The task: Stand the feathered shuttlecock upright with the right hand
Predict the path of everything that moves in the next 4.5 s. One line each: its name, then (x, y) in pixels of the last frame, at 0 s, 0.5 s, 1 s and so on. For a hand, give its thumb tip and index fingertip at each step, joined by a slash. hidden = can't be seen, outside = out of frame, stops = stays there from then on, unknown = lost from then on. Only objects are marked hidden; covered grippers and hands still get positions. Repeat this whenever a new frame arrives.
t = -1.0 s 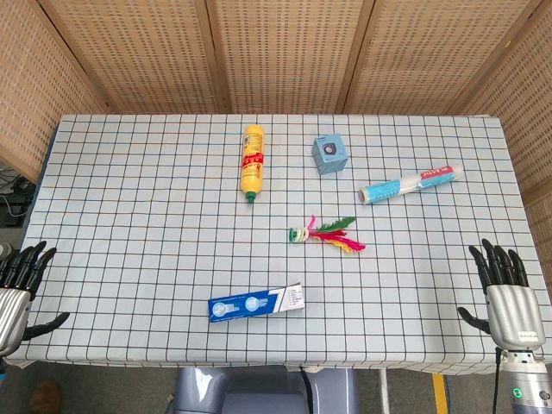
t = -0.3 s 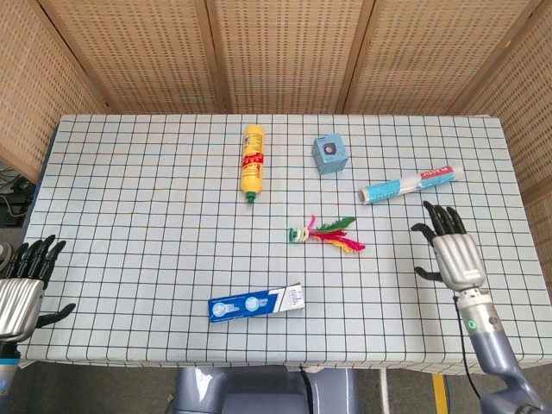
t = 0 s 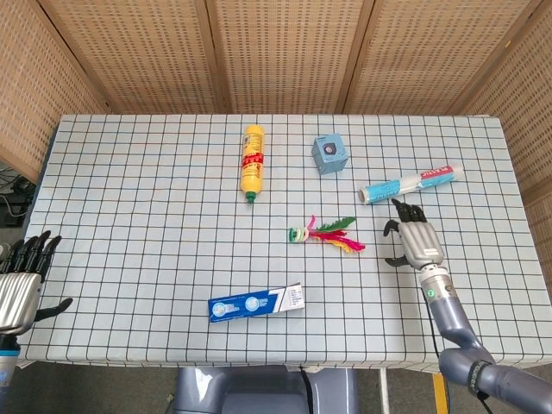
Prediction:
colorful feathered shuttlecock: (326, 235) (326, 235) (326, 235) (324, 235) (318, 240) (325, 239) (341, 235) (353, 231) (362, 230) (365, 230)
right robot hand: (386, 260)/(385, 235) (367, 254)/(367, 238) (360, 251)/(360, 240) (357, 249)/(356, 241) (352, 242)/(351, 237) (355, 235)/(354, 229) (363, 228)/(361, 221) (364, 229)/(357, 210) (357, 240)/(342, 195) (391, 254)/(383, 195)

